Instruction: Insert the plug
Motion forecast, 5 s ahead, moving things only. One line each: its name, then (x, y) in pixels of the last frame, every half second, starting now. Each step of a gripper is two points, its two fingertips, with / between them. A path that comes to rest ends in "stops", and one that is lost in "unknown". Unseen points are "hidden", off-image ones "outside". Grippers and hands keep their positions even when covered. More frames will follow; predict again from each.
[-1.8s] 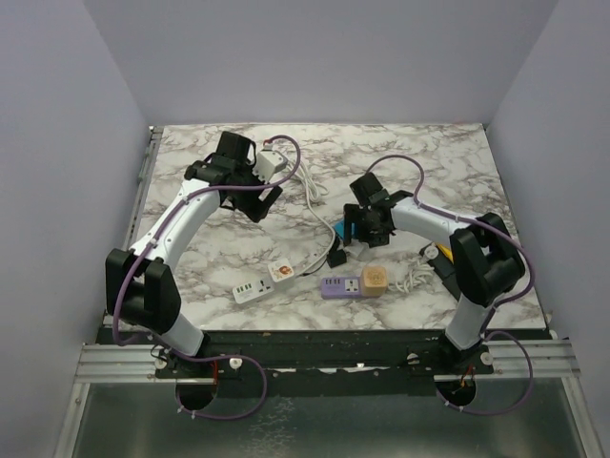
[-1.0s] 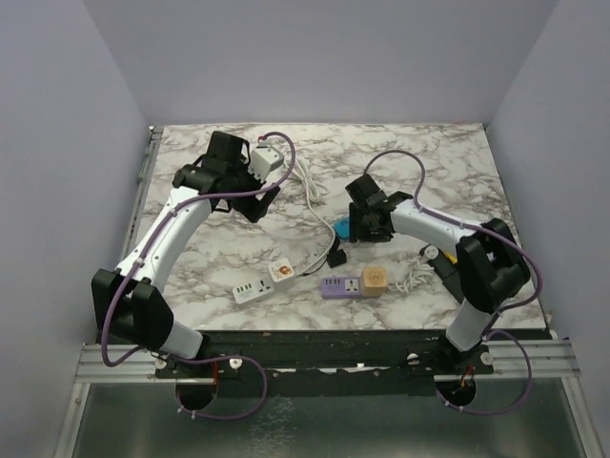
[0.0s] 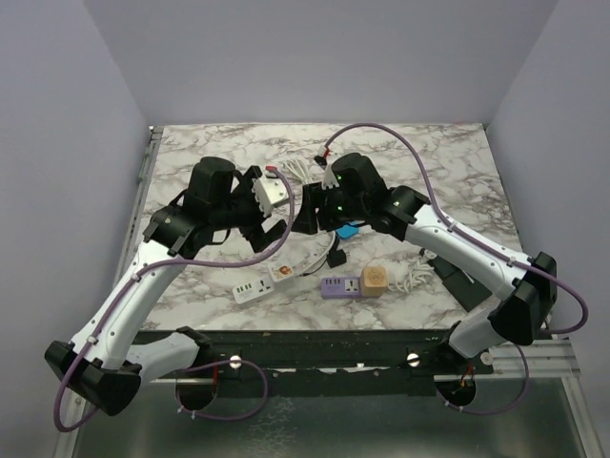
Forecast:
small white plug: hidden hidden hidden hidden (290, 206) (287, 203) (287, 202) (305, 210) (325, 220) (291, 248) hidden
robot's left gripper: (267, 198)/(283, 233) (274, 201)/(288, 239) (279, 203)/(288, 227) (285, 209)/(290, 223) (286, 200)/(291, 216) (284, 196)/(289, 214) (277, 188)/(292, 233) (274, 196)/(291, 239) (256, 209)/(278, 235) (204, 223)/(225, 236) (200, 227)/(220, 238)
robot's right gripper: (295, 227)/(311, 222) (279, 226)/(293, 222) (271, 223)/(285, 220) (275, 221)/(291, 218) (288, 215)/(298, 210) (288, 203)/(287, 204) (291, 200)/(293, 199) (306, 213)/(311, 209) (327, 220)/(331, 215) (290, 245)/(292, 237) (268, 278)/(266, 270)

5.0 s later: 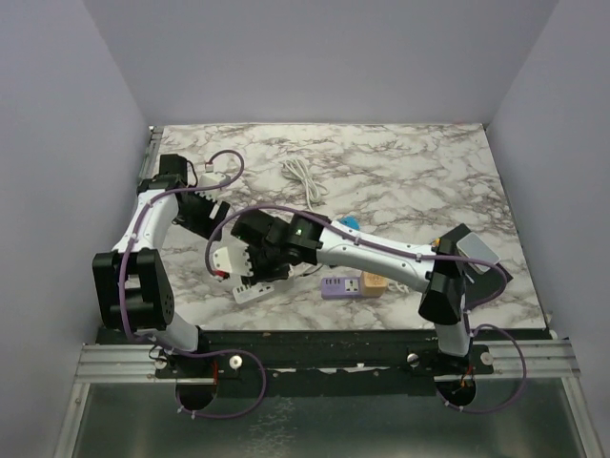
white power strip with cube adapter: (265, 284) (265, 284) hidden hidden hidden (265, 284) (265, 284) (265, 284) (265, 284) hidden (250, 272)
robot's right gripper: (268, 276)/(266, 268) (263, 279)/(259, 272) (263, 284)/(258, 277) (261, 287)/(257, 281) (261, 287)/(257, 280) (262, 285)/(257, 279) (263, 288)/(259, 281) (262, 288)/(258, 282) (263, 290)/(260, 284) (264, 291)/(260, 284) (252, 279)/(249, 272)

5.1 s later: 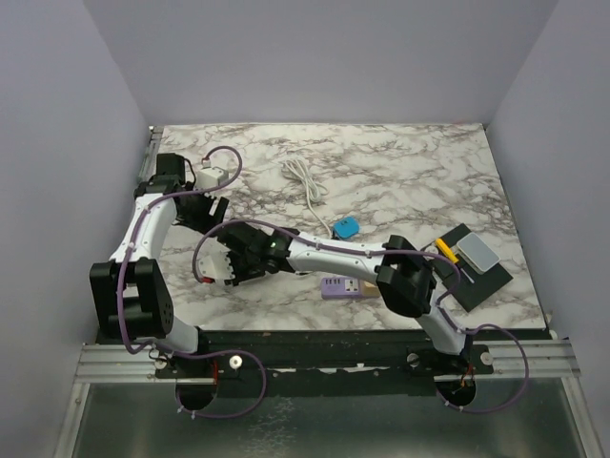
blue plug adapter: (346, 227) (346, 227) hidden (346, 227) (346, 227) (346, 226) (347, 222) (335, 212) (305, 192) (299, 185) (292, 185)
robot's left gripper: (201, 222)/(221, 233) (199, 213)/(220, 225) (195, 190)/(219, 203) (208, 195)/(230, 208) (215, 195)/(235, 210) (215, 196)/(235, 210) (215, 196)/(235, 210) (236, 178)/(257, 194) (265, 186)/(284, 202) (276, 189)/(290, 200) (283, 191)/(287, 194)
robot's right gripper: (246, 271)/(243, 264) (239, 277)/(233, 243) (261, 213)/(282, 183) (353, 214)/(384, 209) (341, 224)/(370, 220) (333, 231)/(361, 226) (337, 232)/(357, 228) (328, 210)/(347, 202) (304, 203)/(323, 188) (291, 202)/(309, 185) (283, 202)/(301, 184)

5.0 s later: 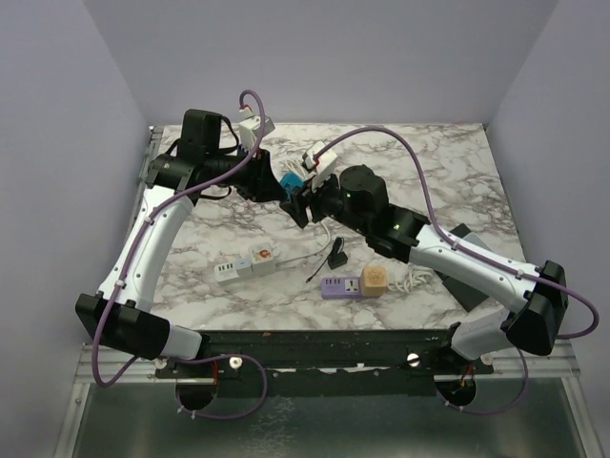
blue plug adapter: (292, 185) (294, 190) (297, 195) (296, 198) (295, 201) (292, 192) (285, 190) (279, 191) (274, 194) (274, 198) (279, 211)
robot's left gripper: (283, 191)/(287, 194) (283, 190)/(284, 191) (289, 197)/(290, 198) (291, 203)/(291, 204) (288, 198)/(291, 216) (258, 171)/(275, 199) (258, 175)/(274, 205) (252, 165)/(271, 195) (254, 173)/(272, 203) (262, 187)/(266, 195) (265, 186)/(267, 191)
robot's right gripper: (283, 201)/(301, 184) (290, 202)/(310, 182) (309, 214)/(323, 193) (295, 215)/(300, 203) (298, 209)/(299, 205) (295, 202)/(298, 199) (289, 196)/(291, 194) (282, 205)/(284, 203) (276, 204)/(278, 202) (275, 206)/(278, 204) (286, 226)/(288, 223)

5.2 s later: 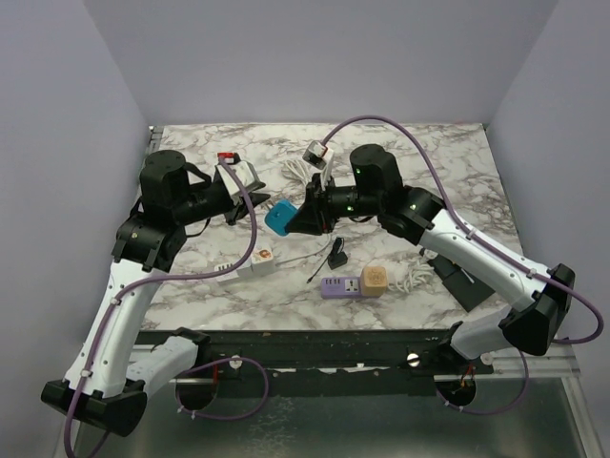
blue plug adapter: (281, 217) (286, 224) (284, 232) (283, 233) (282, 233) (286, 224) (292, 213) (293, 204) (294, 196) (283, 197) (269, 200)
robot's left gripper: (267, 186)/(271, 195) (266, 181)/(279, 223) (280, 205)/(284, 228) (285, 224)/(285, 225) (286, 223)/(287, 230) (289, 222)/(289, 227) (292, 202)/(293, 207) (292, 199)/(293, 204) (264, 159)/(283, 203) (253, 182)/(260, 224) (255, 184)/(258, 220)
robot's right gripper: (287, 227)/(289, 223) (295, 232)/(297, 228) (290, 240)/(291, 236) (290, 242)/(291, 238) (289, 240)/(290, 235) (288, 247)/(295, 222) (287, 232)/(293, 213) (283, 219)/(283, 215) (288, 210)/(290, 205) (277, 210)/(280, 206) (265, 214)/(267, 211)

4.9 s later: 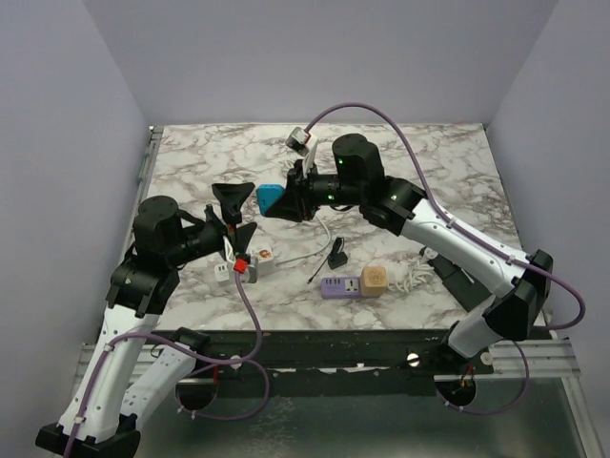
blue plug adapter: (271, 199) (265, 202) (263, 202) (262, 203) (261, 204) (284, 203) (347, 210) (401, 225) (421, 230) (432, 229) hidden
purple power strip with orange cube: (353, 285) (353, 285) (353, 285) (353, 285) (353, 285) (353, 285) (353, 285) (353, 285) (353, 285) (350, 285) (337, 281)
robot's left gripper: (256, 186)/(258, 223) (255, 182)/(260, 219) (261, 188)/(263, 213) (261, 186)/(263, 212) (260, 187)/(262, 213) (259, 185)/(261, 219) (273, 204)/(273, 244) (347, 249)/(339, 284) (374, 265)/(375, 299) (375, 274)/(376, 300) (362, 273)/(361, 293)
robot's right gripper: (267, 212)/(269, 209) (262, 215)/(264, 212) (260, 216)/(262, 213) (254, 211)/(257, 206) (252, 210)/(255, 207) (252, 207)/(255, 205) (353, 210)/(357, 210) (400, 223)/(405, 225) (416, 227)/(421, 229) (427, 232)/(432, 234) (431, 236)/(436, 237)

